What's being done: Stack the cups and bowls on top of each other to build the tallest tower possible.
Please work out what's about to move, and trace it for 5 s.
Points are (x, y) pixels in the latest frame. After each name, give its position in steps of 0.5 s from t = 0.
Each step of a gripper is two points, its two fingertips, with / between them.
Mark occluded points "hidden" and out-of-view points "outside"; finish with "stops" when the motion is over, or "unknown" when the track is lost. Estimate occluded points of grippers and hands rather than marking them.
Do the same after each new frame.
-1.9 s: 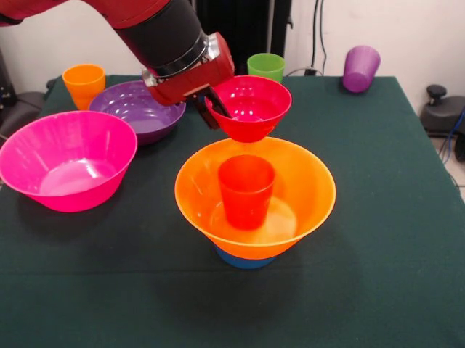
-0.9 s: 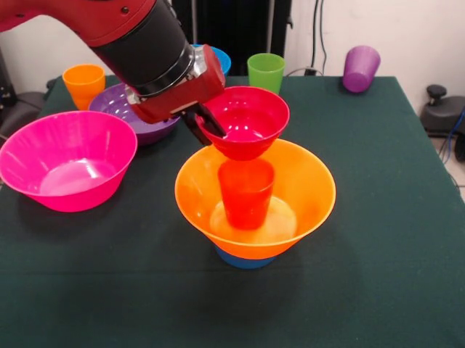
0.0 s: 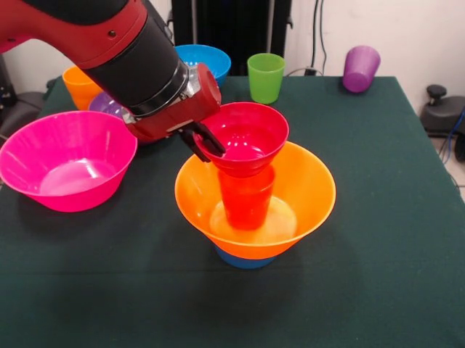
small red bowl: (241, 138) (245, 136) (244, 137) (243, 141) (242, 152) (244, 159) (246, 159) (246, 159) (246, 162) (247, 161) (251, 139)
gripper: (216, 158)/(216, 158) (220, 156)/(220, 156) (220, 156)/(220, 156) (218, 160)/(218, 160) (217, 171)/(217, 171) (221, 178)/(221, 178) (222, 178)/(222, 178) (222, 178)/(222, 178) (222, 183)/(222, 183) (222, 182)/(222, 182) (227, 160)/(227, 160)

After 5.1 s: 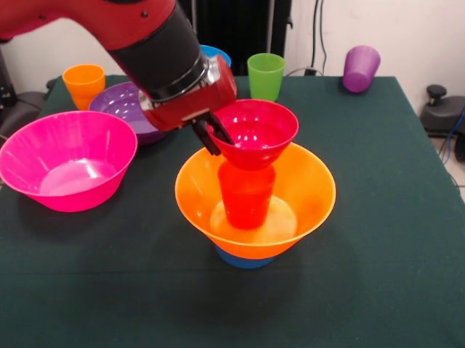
small red bowl: (252, 133) (247, 123) (241, 122) (234, 123) (231, 125) (229, 130) (234, 140) (240, 144) (244, 147) (249, 148) (255, 151)
gripper: (226, 154)/(226, 154) (217, 138)/(217, 138) (214, 139)/(214, 139) (204, 140)/(204, 140) (203, 140)/(203, 140) (201, 148)/(201, 148) (206, 157)/(206, 157) (214, 161)/(214, 161) (219, 164)/(219, 164) (222, 164)/(222, 164) (229, 169)/(229, 169)

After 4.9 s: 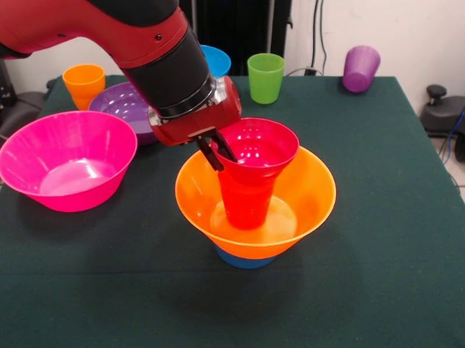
small red bowl: (255, 150) (254, 156) (254, 156) (251, 154) (239, 153) (246, 157) stops
gripper: (228, 168)/(228, 168) (228, 174)/(228, 174) (227, 174)/(227, 174) (237, 171)/(219, 176) (245, 168)/(215, 177) (232, 166)/(203, 174) (213, 157)/(182, 165) (204, 137)/(172, 144) (209, 103)/(176, 111) (199, 89)/(166, 98) (140, 87)/(106, 93)

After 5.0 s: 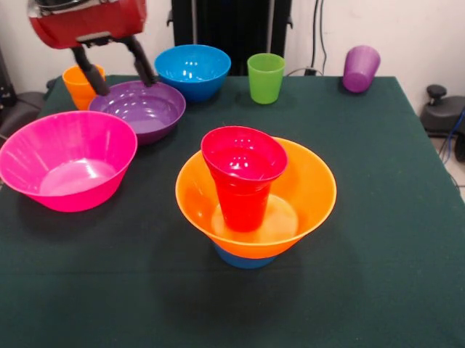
gripper: (146, 87)/(112, 93) (110, 85)/(75, 89) (95, 79)/(60, 80) (53, 98)/(20, 96) (57, 129)/(25, 127) (97, 144)/(67, 145) (147, 127)/(118, 130) (155, 127)/(127, 130) (144, 136)/(117, 138) (145, 140)/(118, 141) (143, 144)/(116, 144)

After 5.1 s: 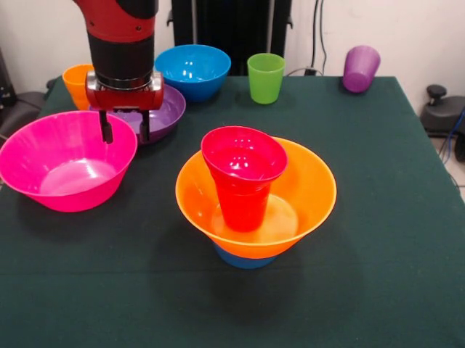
large pink bowl: (68, 160) (68, 160) (68, 160) (68, 160) (68, 160) (65, 159) (65, 159) (65, 159) (67, 161) (60, 162) (48, 163)
gripper: (143, 143)/(116, 143) (150, 114)/(123, 114) (149, 106)/(123, 105) (157, 116)/(131, 116) (166, 131)/(142, 131) (160, 136)/(134, 137) (141, 143)/(115, 142) (136, 161)/(109, 159) (149, 177)/(124, 177) (129, 176)/(123, 176) (111, 176)/(108, 176)

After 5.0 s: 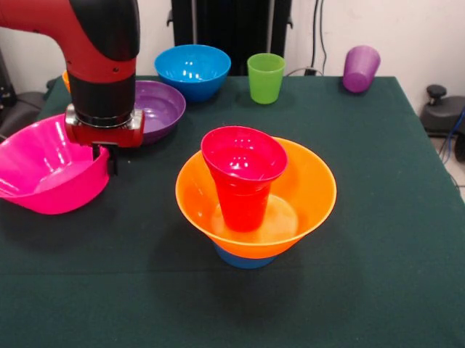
large pink bowl: (48, 163) (32, 152) (20, 83) (24, 27) (67, 29) (110, 42) (127, 63) (172, 79) (183, 62) (169, 26) (161, 10)
gripper: (111, 177)/(108, 176) (100, 152)/(97, 151) (91, 85)/(88, 85) (87, 21)/(84, 20) (151, 11)/(147, 10) (186, 39)/(182, 38) (195, 71)/(192, 70) (239, 95)/(236, 94) (257, 74)/(254, 73) (235, 32)/(232, 31) (242, 11)/(238, 10)

